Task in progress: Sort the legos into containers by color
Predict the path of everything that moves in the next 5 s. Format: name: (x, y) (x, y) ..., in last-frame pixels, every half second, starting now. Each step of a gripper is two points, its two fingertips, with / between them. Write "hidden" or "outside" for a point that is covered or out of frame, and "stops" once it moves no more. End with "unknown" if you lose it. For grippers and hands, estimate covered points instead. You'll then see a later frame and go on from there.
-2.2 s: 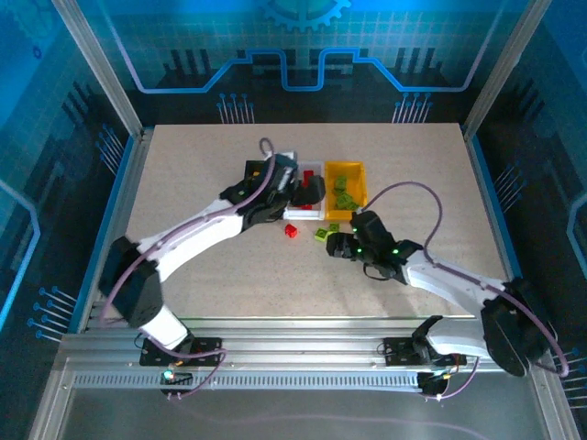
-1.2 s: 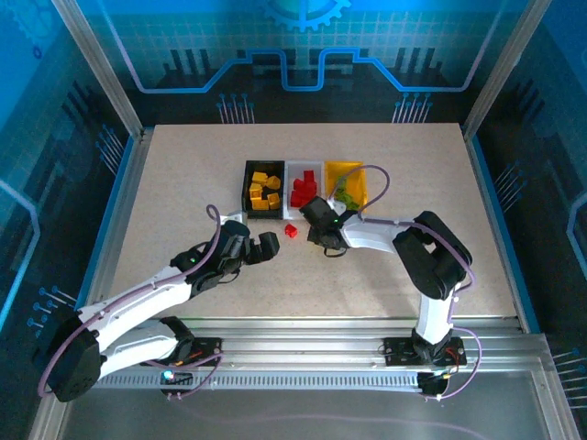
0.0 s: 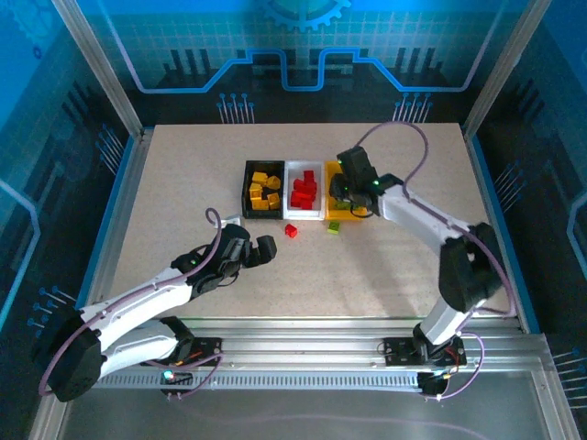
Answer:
green lego brick: (334, 227) (334, 227) (334, 227) hidden hidden hidden hidden hidden hidden (349, 190) (349, 190)
robot's left gripper: (240, 251)/(269, 243) (240, 252)/(269, 244) (238, 255)/(267, 247) (238, 255)/(267, 248) (237, 258)/(266, 250) (239, 259)/(268, 250) (241, 259)/(269, 251) (241, 260)/(270, 252) (244, 258)/(273, 251) (275, 240)/(298, 238) (276, 233)/(295, 232)
robot's right gripper: (336, 186)/(347, 188) (330, 183)/(351, 187) (324, 218)/(349, 220) (325, 232)/(346, 233) (330, 228)/(342, 228) (337, 235)/(346, 235) (339, 192)/(350, 192) (337, 182)/(353, 185) (332, 179)/(356, 182) (338, 214)/(362, 216) (342, 210)/(365, 213)

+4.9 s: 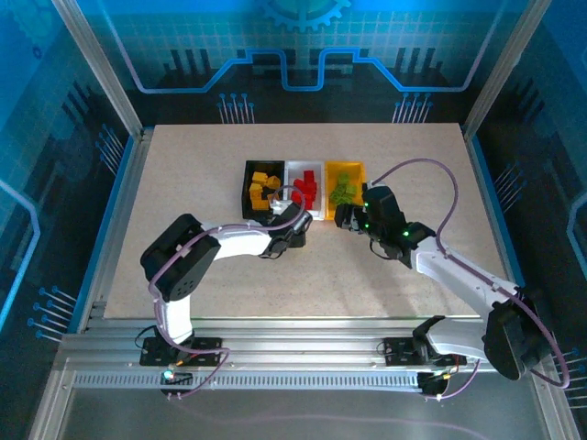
robot's left gripper: (275, 234)/(296, 233) (278, 231)/(290, 231) (282, 232)/(293, 232) (301, 177)/(312, 175) (298, 171)/(323, 167) (262, 184)/(295, 182) (173, 205)/(206, 195) (185, 204)/(217, 202) stops
robot's right gripper: (342, 210)/(365, 213) (342, 213)/(366, 216) (347, 217)/(370, 220) (350, 220)/(373, 223) (351, 218)/(376, 222) (355, 217)/(386, 221) (364, 218)/(394, 226) (377, 213)/(408, 223) (400, 207)/(433, 213) (383, 213)/(414, 211) (383, 210)/(414, 208)

